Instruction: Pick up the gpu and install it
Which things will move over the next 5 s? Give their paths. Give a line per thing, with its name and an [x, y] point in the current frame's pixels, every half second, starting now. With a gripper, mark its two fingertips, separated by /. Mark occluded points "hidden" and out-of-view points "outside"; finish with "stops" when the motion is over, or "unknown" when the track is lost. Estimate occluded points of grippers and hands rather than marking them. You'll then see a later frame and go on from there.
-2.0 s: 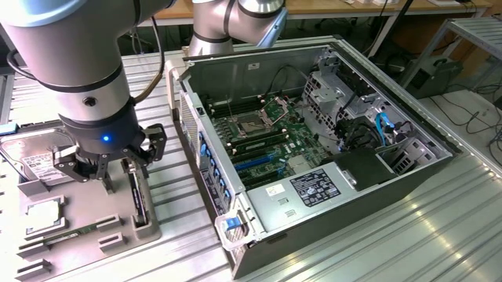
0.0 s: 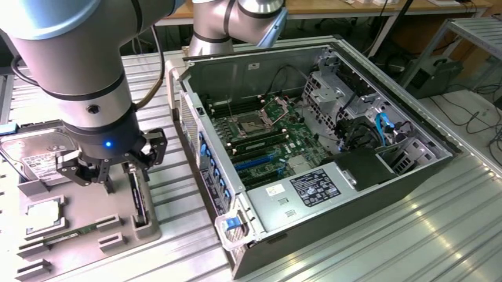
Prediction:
gripper: [145, 179]/[113, 189] [144, 180]/[112, 190] [146, 182]/[114, 192] [146, 183]/[115, 193] [146, 184]/[115, 194] [146, 185]/[116, 195] [147, 187]/[116, 196] [147, 188]/[116, 197] stops

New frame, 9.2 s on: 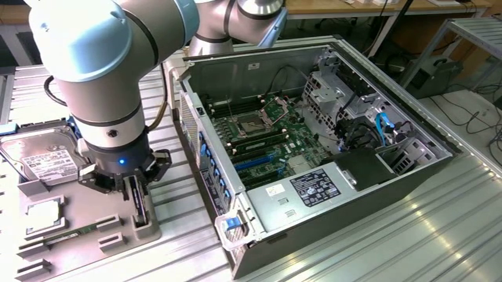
graphics card: [136, 196] [136, 196] [136, 196] [136, 195] [135, 193] [134, 192] [133, 190] [131, 186] [129, 181] [128, 178] [127, 177]
gripper: [146, 192]/[126, 197] [144, 193]/[129, 196] [142, 193]/[131, 196] [142, 193]/[131, 195] [141, 191]/[130, 193] [141, 189]/[130, 192] [140, 188]/[129, 191] [138, 181]/[126, 184] [136, 175]/[124, 178] [134, 171]/[122, 174] [134, 171]/[122, 174]

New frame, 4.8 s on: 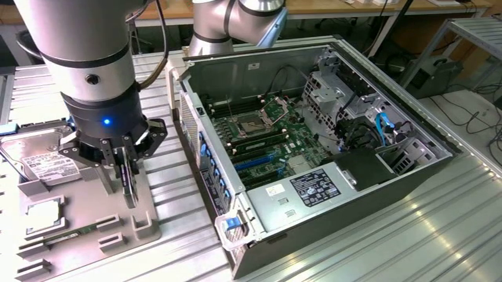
graphics card: [127, 177] [127, 176] [126, 173] [125, 170] [124, 167] [123, 163] [122, 160] [121, 155] [119, 150] [118, 145] [118, 140]
gripper: [134, 171]/[122, 174] [134, 170]/[122, 173] [133, 167]/[121, 170] [132, 163]/[119, 166] [131, 161]/[118, 164] [130, 158]/[117, 161] [129, 154]/[116, 157] [128, 150]/[114, 153] [127, 146]/[113, 148] [126, 142]/[111, 145] [123, 134]/[109, 137]

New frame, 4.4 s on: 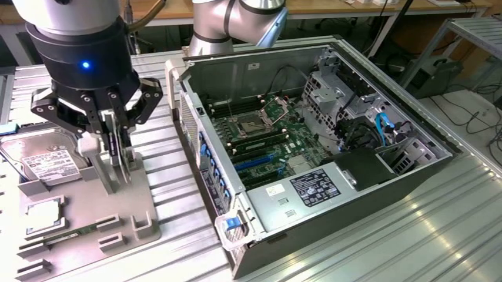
graphics card: [118, 146] [118, 141] [118, 135] [117, 130] [116, 121] [114, 111] [115, 108] [120, 107] [126, 106] [131, 105] [137, 104]
gripper: [126, 143]/[112, 145] [124, 136]/[109, 138] [123, 129]/[108, 132] [128, 126]/[113, 129] [126, 117]/[111, 120] [124, 107]/[108, 110] [124, 107]/[108, 110] [129, 106]/[113, 109] [134, 106]/[118, 109] [138, 105]/[122, 108] [144, 104]/[129, 107]

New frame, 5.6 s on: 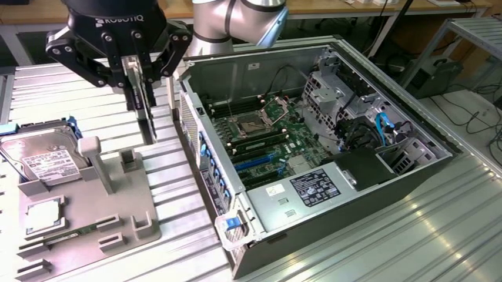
graphics card: [144, 103] [148, 102] [152, 101] [156, 100] [160, 99] [163, 99] [167, 99] [170, 98] [173, 97] [177, 97] [180, 96]
gripper: [151, 103]/[136, 105] [155, 102]/[140, 105] [159, 101]/[144, 104] [163, 100]/[149, 103] [166, 100]/[152, 103] [169, 99]/[155, 102] [173, 99]/[159, 101] [176, 98]/[162, 101] [179, 98]/[165, 100] [182, 97]/[168, 100] [185, 97]/[171, 99]

